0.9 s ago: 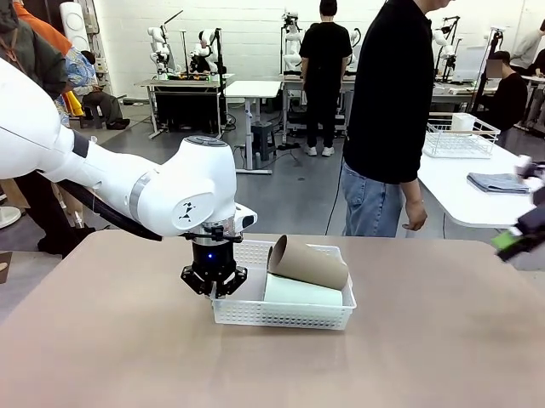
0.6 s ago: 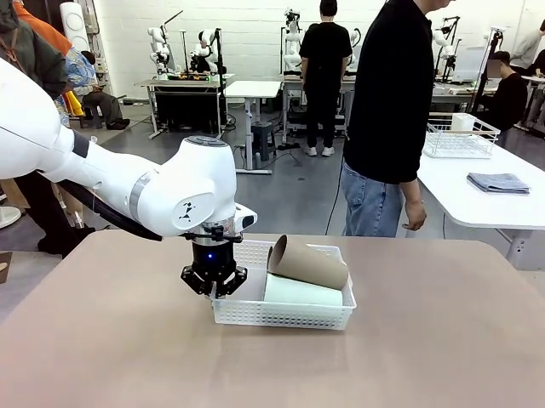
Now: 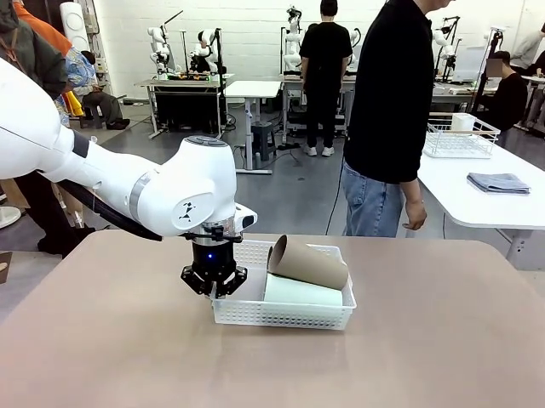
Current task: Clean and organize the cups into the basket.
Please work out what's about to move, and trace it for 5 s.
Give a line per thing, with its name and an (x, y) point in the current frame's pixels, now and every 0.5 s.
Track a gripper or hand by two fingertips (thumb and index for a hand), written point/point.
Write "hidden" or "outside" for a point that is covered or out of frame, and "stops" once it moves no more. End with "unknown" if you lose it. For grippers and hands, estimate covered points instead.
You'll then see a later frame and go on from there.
white plastic basket: (283, 287) (283, 287) (283, 287) (263, 284) (232, 280) (158, 267) (124, 269) (124, 268) (125, 269) (128, 274) (126, 275)
brown cup: (307, 263) (307, 263) (307, 263) (288, 261) (258, 256) (187, 245) (157, 248) (158, 248) (157, 249) stops
mint green cup: (302, 296) (302, 296) (302, 296) (283, 293) (253, 289) (180, 279) (146, 280) (146, 280) (147, 281) stops
hand on the left: outside outside outside outside outside outside (133, 223)/(129, 235) (260, 186)/(256, 197) (311, 156)/(317, 165) (308, 130)/(312, 134) outside
robot's left gripper: (218, 306)/(216, 306) (218, 306)/(216, 306) (218, 306)/(216, 306) (218, 306)/(216, 306) (168, 299)/(166, 299) (87, 289)/(85, 289) (57, 286)/(55, 286) (57, 285)/(55, 285) (59, 287)/(57, 287) (81, 289)/(41, 282) (78, 286)/(44, 280)

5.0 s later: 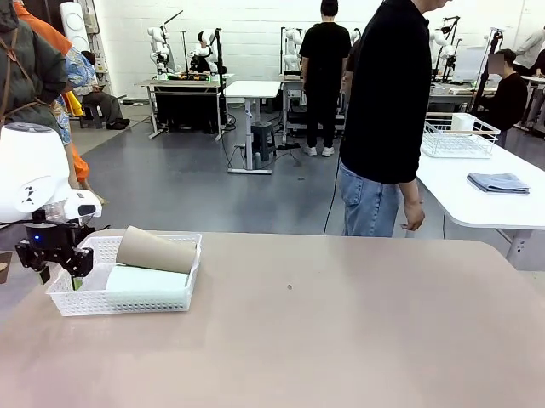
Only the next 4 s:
robot's left gripper: (78, 286)/(44, 280) (75, 281)/(34, 276) (40, 275)/outside (13, 271)/outside (18, 267)/outside outside outside outside outside

